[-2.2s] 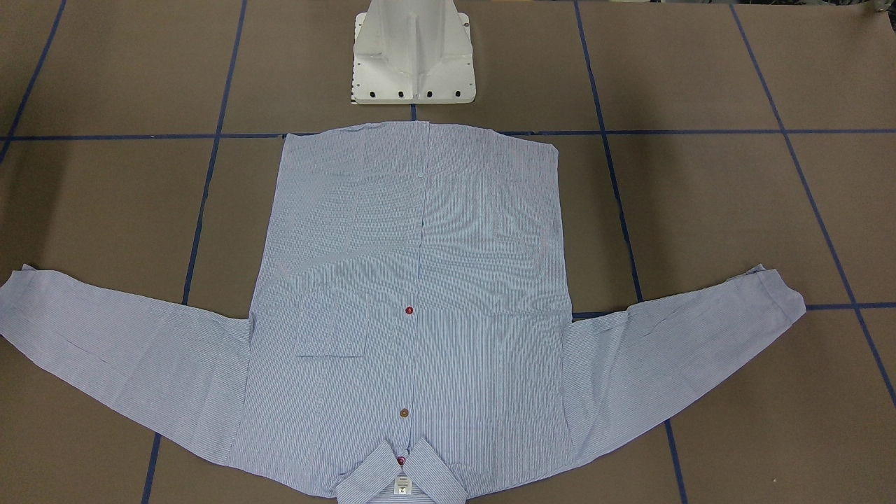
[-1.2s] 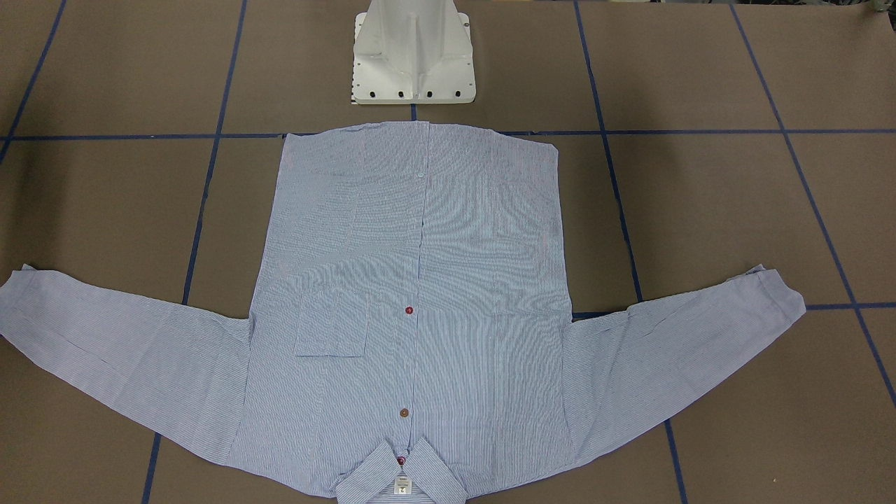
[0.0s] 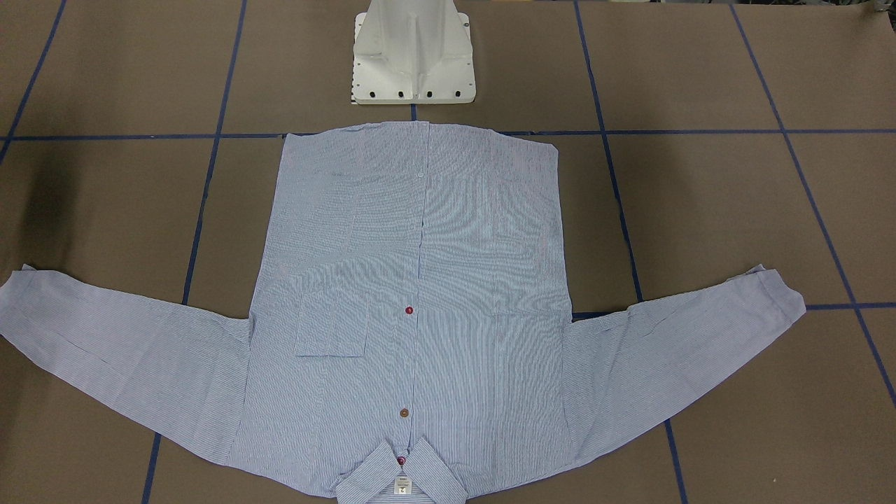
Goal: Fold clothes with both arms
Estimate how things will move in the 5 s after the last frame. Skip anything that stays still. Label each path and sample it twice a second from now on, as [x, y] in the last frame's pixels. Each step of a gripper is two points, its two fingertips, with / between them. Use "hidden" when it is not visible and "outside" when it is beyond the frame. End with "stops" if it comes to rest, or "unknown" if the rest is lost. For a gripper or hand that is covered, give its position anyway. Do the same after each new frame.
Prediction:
light blue striped shirt: [403, 321] [403, 321] [403, 321] [403, 321] [403, 321] [403, 321] [405, 321] [410, 321] [429, 321] [447, 321] [450, 320]
robot's right gripper: outside [19, 286]/outside [26, 274]/outside [34, 276]/outside [39, 277]/[7, 277] [30, 280]/[26, 280] [42, 283]/[42, 283] [87, 315]/[86, 315] [246, 339]/[245, 339] [373, 349]/[372, 349] [448, 334]/[447, 334]

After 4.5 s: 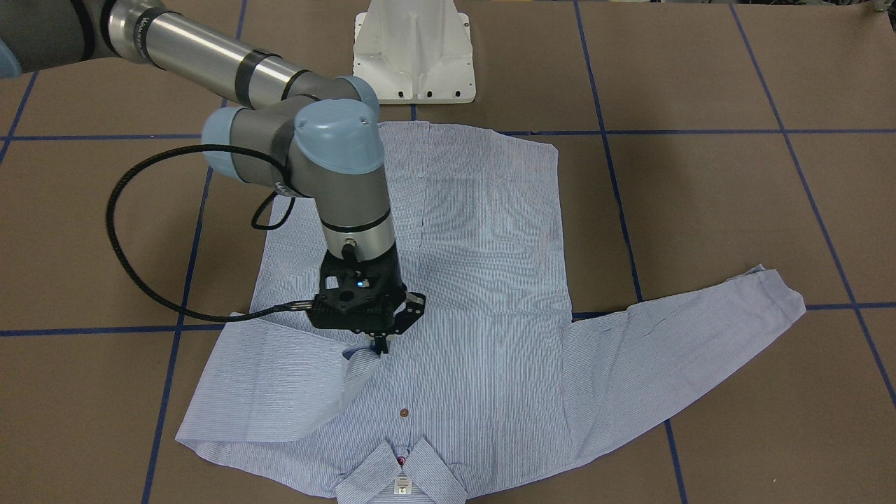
robot's left gripper: outside outside outside outside outside outside/[884, 241] [879, 253]/[834, 249] [818, 257]/[782, 257] [797, 268]/[768, 269] [783, 276]/[760, 277] [775, 275]/[754, 276]
robot's right gripper: [378, 349]/[377, 349] [451, 333]/[450, 333] [492, 319]/[490, 319] [544, 310]/[516, 309] [529, 331]/[467, 326] [412, 352]/[348, 351] [273, 340]/[208, 348] [204, 321]/[138, 331] stops

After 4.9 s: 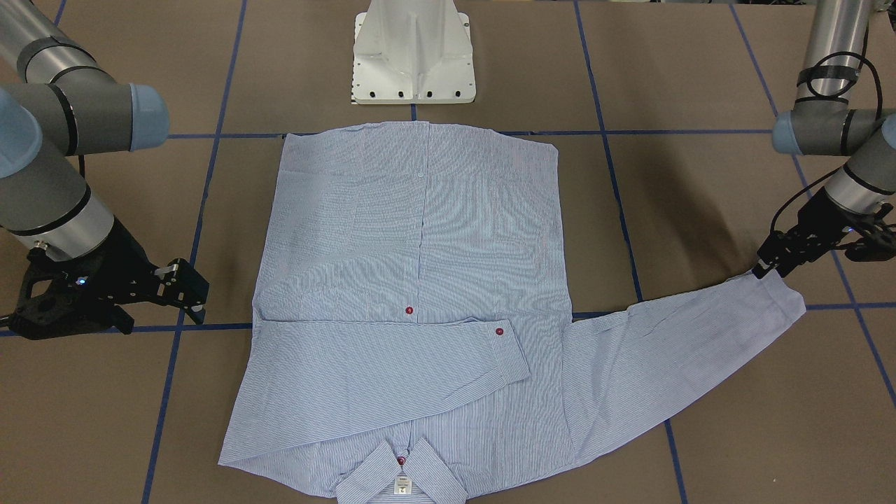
light blue striped shirt: [455, 319] [452, 319] [449, 319] [447, 319] [434, 317] [421, 315] [412, 314] stops
robot's left gripper: [776, 275]/[754, 276] [765, 276]/[761, 276] [747, 268]/[746, 267] [686, 296]/[686, 296] [551, 308]/[551, 308] [433, 317]/[432, 317] [383, 311]/[382, 311] [351, 302]/[349, 302] [355, 285]/[303, 291] [434, 246]/[381, 243] [540, 197]/[492, 187]
robot's right gripper: [201, 319]/[135, 328] [201, 318]/[136, 327] [202, 316]/[136, 326] [203, 314]/[137, 323] [204, 313]/[139, 322] [206, 311]/[140, 320] [209, 310]/[144, 318] [211, 309]/[146, 317] [226, 304]/[163, 311] [290, 262]/[233, 264] [315, 171]/[263, 171]

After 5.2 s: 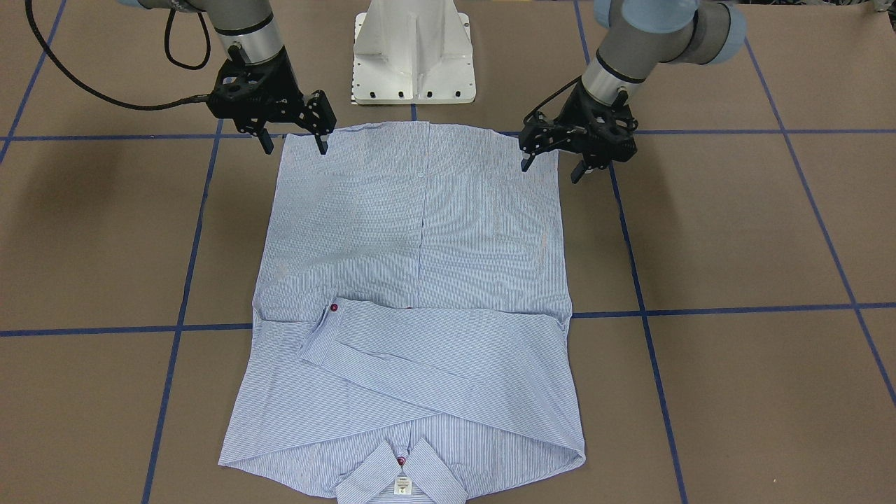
robot's left gripper: [568, 182]/[522, 170] [569, 160]/[528, 151] [574, 154]/[536, 149] [570, 154]/[542, 152] [558, 158]/[535, 156] [552, 155]/[535, 154] [543, 154]/[543, 154] [540, 152]/[539, 152] [537, 147]/[537, 146] stops
robot's right gripper: [323, 154]/[273, 153] [319, 140]/[273, 141] [309, 140]/[264, 142] [309, 140]/[263, 142] [308, 140]/[263, 142] [309, 141]/[263, 142] [308, 142]/[263, 143] [295, 141]/[252, 143] [286, 139]/[250, 139] [293, 137]/[272, 137] [296, 137]/[277, 137]

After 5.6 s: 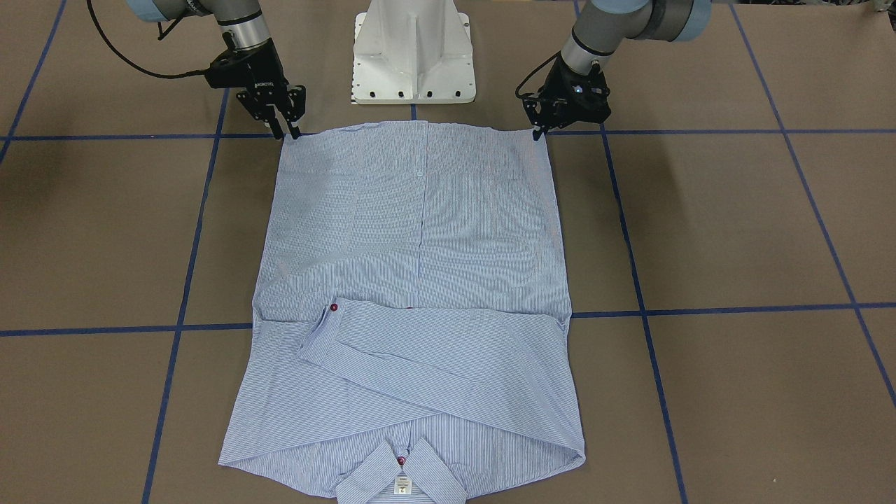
light blue striped shirt: [410, 312] [410, 312] [410, 309] [409, 291] [407, 232] [405, 204] [405, 239] [406, 269] [405, 273] stops
robot's left gripper: [536, 139]/[535, 139] [536, 138]/[535, 138] [535, 138]/[534, 138] [532, 110]/[531, 109] [533, 30]/[533, 29] [537, 72]/[536, 72] [567, 170]/[566, 171] [566, 213]/[566, 213] [559, 257]/[558, 257] [553, 298]/[552, 298] [558, 306]/[557, 306]
robot's right gripper: [298, 140]/[282, 140] [299, 142]/[287, 142] [296, 139]/[296, 139] [298, 100]/[297, 100] [279, 6]/[278, 6] [281, 63]/[280, 63] [255, 149]/[254, 149] [249, 179]/[248, 179] [248, 226]/[248, 226] [257, 283]/[256, 283] [245, 295]/[244, 295]

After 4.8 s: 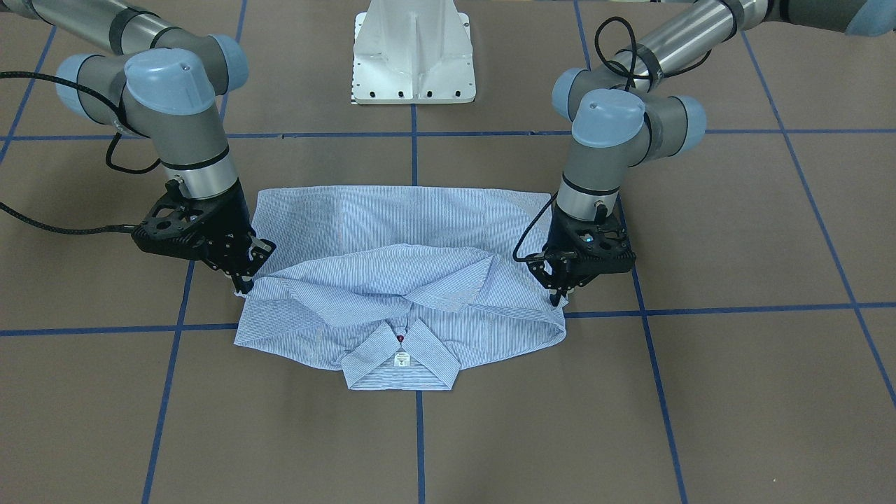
robot's left gripper: [556, 304]/[555, 304] [558, 307]/[557, 307] [555, 305]/[554, 305] [556, 304]/[555, 304] [564, 304]/[553, 304] [590, 292]/[544, 286] [582, 246]/[535, 236] [551, 199]/[508, 191] [552, 194]/[510, 187] [556, 201]/[515, 195] [553, 206]/[517, 202]
robot's right gripper: [247, 291]/[246, 290] [245, 301]/[244, 301] [241, 304]/[240, 304] [237, 305]/[236, 305] [236, 307]/[233, 306] [251, 304]/[213, 299] [246, 299]/[193, 294] [244, 299]/[191, 294] stops

